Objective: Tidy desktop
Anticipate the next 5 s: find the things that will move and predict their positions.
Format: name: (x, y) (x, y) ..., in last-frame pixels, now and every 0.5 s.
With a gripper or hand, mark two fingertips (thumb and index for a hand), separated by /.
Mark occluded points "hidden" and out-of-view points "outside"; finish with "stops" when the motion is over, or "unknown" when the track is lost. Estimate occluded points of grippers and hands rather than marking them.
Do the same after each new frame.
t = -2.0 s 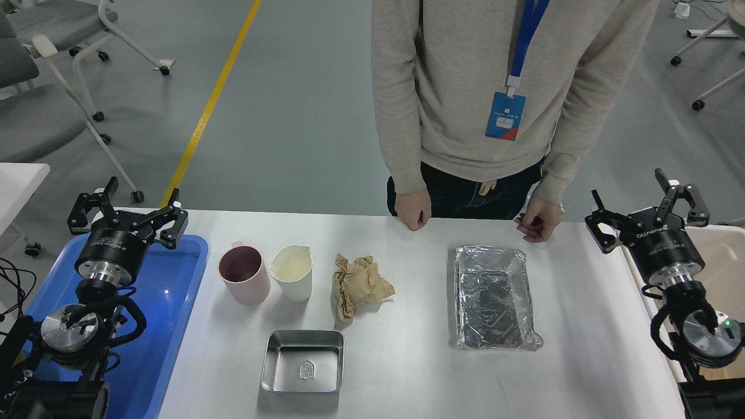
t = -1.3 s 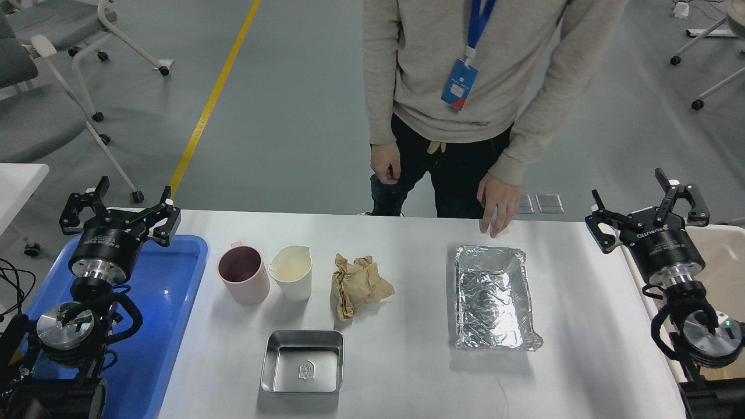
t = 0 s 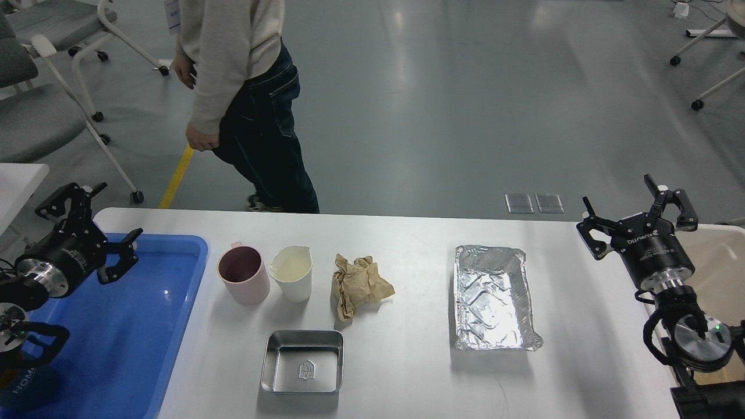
pink mug: (244, 275) (244, 275) (244, 275) (244, 275) (244, 275) (244, 275) (244, 275) (251, 276) (255, 278) (222, 267) (125, 231)
white paper cup: (292, 272) (292, 272) (292, 272) (292, 272) (292, 272) (292, 272) (292, 272) (293, 272) (306, 276) stops
hand on the right: (190, 143)/(198, 149) (117, 129)/(124, 137) (59, 120)/(67, 128) (76, 81)/(87, 90) (39, 79)/(54, 88) (11, 87)/(19, 95) (5, 88)/(4, 97) (6, 91)/(8, 104) stops
robot's left gripper: (106, 187)/(139, 228) (54, 161)/(57, 207) (33, 196)/(6, 240) (64, 188)/(36, 226) (141, 216)/(118, 249) (203, 241)/(175, 269) (219, 256)/(197, 275) (230, 267)/(222, 273) (231, 283)/(231, 283) (190, 270)/(190, 270) (86, 230)/(86, 230)
robot's right gripper: (642, 170)/(586, 191) (639, 168)/(583, 190) (638, 169)/(583, 192) (637, 172)/(582, 194) (638, 177)/(583, 199) (637, 182)/(582, 204) (637, 185)/(583, 206) (638, 186)/(583, 207) (637, 188)/(583, 209) (634, 190)/(580, 211) (625, 190)/(572, 211)

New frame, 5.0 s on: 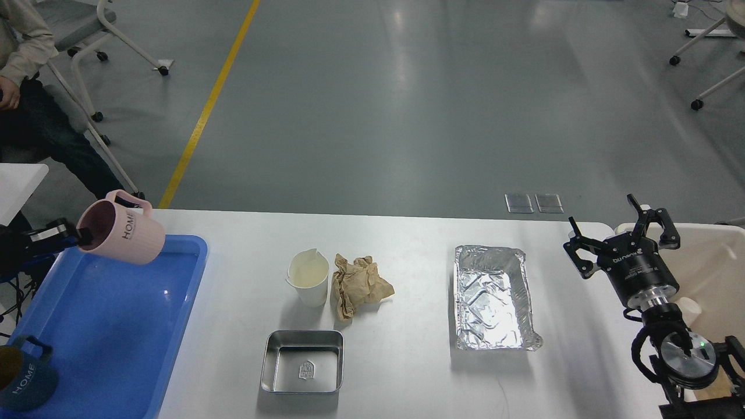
pink mug: (122, 230) (71, 279) (86, 318) (105, 351) (101, 363) stops
robot's left gripper: (83, 231)/(82, 231) (29, 277)/(29, 277) (57, 332)/(57, 332) (70, 352)/(70, 352) (80, 354)/(45, 366) (81, 348)/(36, 365) (57, 249)/(13, 267) (43, 188)/outside (43, 194)/outside (178, 212)/(145, 231) (215, 273)/(180, 288)

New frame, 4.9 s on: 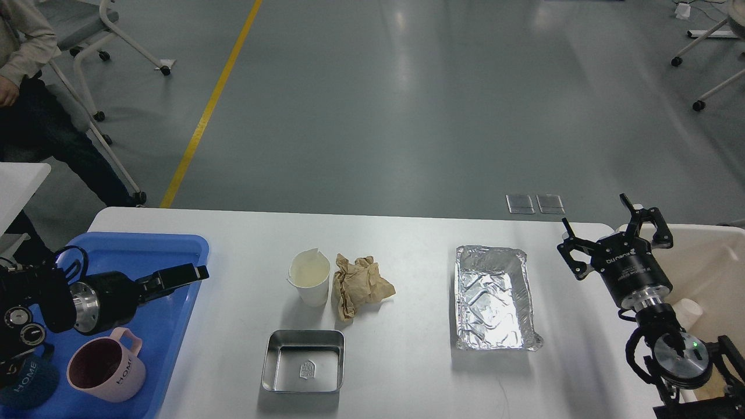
small steel tray: (303, 362) (303, 362) (303, 362) (297, 364) (292, 347) (285, 321) (219, 280) (165, 250) (144, 256) (126, 270) (133, 282)
robot's left gripper: (205, 266)/(170, 282) (265, 314)/(230, 322) (277, 344)/(249, 347) (273, 360)/(267, 360) (267, 350)/(267, 350) (266, 315)/(266, 315) (188, 282)/(187, 282) (134, 251)/(133, 251) (117, 259)/(115, 259) (92, 281)/(90, 281) (99, 288)/(91, 291)
robot's right gripper: (618, 190)/(565, 212) (618, 190)/(565, 213) (617, 190)/(565, 213) (617, 190)/(565, 212) (617, 188)/(564, 211) (612, 187)/(560, 210) (598, 188)/(548, 212) stops

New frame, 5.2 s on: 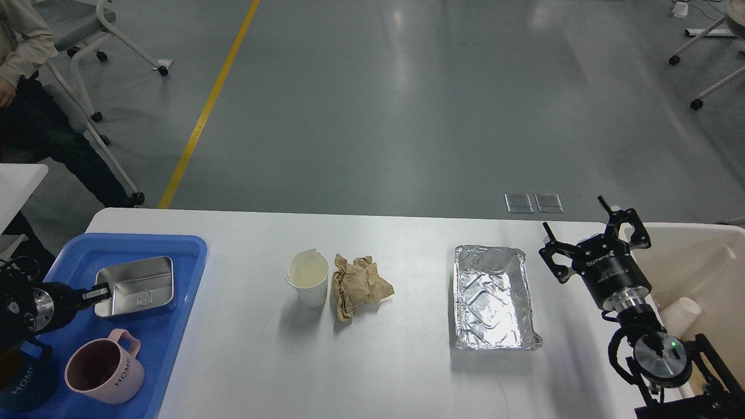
robot's left gripper: (109, 288)/(80, 297) (103, 227)/(67, 255) (71, 148)/(60, 190) (149, 126)/(163, 171) (140, 149)/(181, 183) (129, 170)/(180, 192) (144, 179)/(193, 200) (148, 175)/(196, 196) (153, 176)/(200, 198) (156, 178)/(203, 200) (154, 184)/(201, 205)
robot's right gripper: (596, 192)/(546, 216) (596, 190)/(546, 215) (595, 190)/(545, 214) (597, 192)/(547, 216) (598, 189)/(548, 213) (599, 187)/(551, 214) (635, 151)/(610, 192) (648, 170)/(664, 201) (623, 220)/(665, 227) (695, 275)/outside (722, 278)/outside

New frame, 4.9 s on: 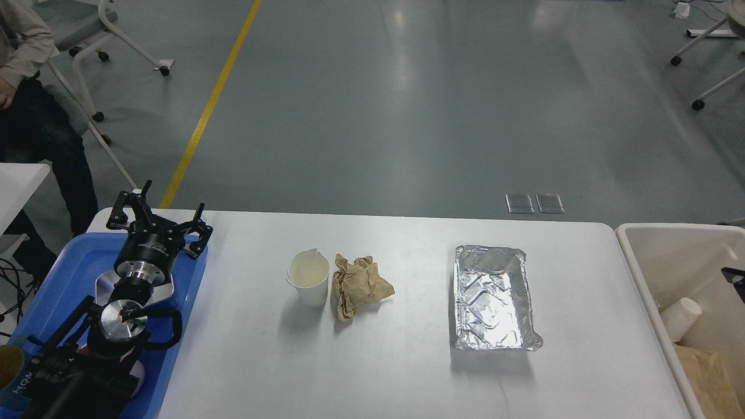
aluminium foil tray: (495, 298) (495, 298) (495, 298) (495, 298) (495, 298) (495, 298) (494, 297) (490, 292) (492, 286) (519, 291) (556, 294)
robot's right gripper: (719, 270)/outside (653, 296)/(703, 285) (586, 324)/(620, 346) (526, 346)/(551, 377) (520, 323)/(532, 363) (500, 311)/(509, 352) (487, 316)/(494, 345) (489, 330)/(489, 330) (497, 321)/(497, 321) (535, 330)/(535, 330) (602, 321)/(602, 321)

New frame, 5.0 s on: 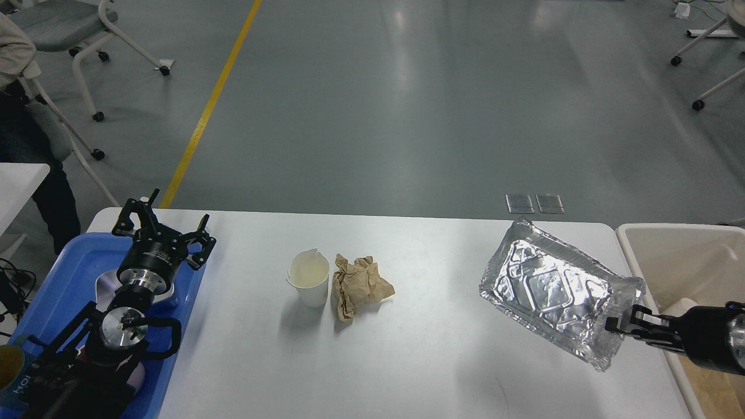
aluminium foil tray: (559, 294) (583, 315) (556, 330) (501, 332) (453, 343) (430, 330) (425, 333) (425, 336) (433, 333) stops
robot's left gripper: (161, 193)/(205, 216) (161, 193)/(205, 216) (165, 193)/(208, 218) (167, 196)/(207, 223) (163, 200)/(200, 230) (178, 201)/(212, 233) (207, 195)/(225, 233) (163, 207)/(157, 245) (86, 221)/(71, 261) (20, 239)/outside (43, 220)/(19, 262)
robot's right gripper: (605, 324)/(605, 324) (637, 335)/(637, 335) (603, 349)/(603, 349) (540, 347)/(540, 347) (502, 349)/(502, 349) (475, 335)/(475, 335) (471, 334)/(471, 334) (472, 335)/(472, 335) (479, 331)/(479, 331) (490, 327)/(490, 327) (486, 330)/(486, 330)

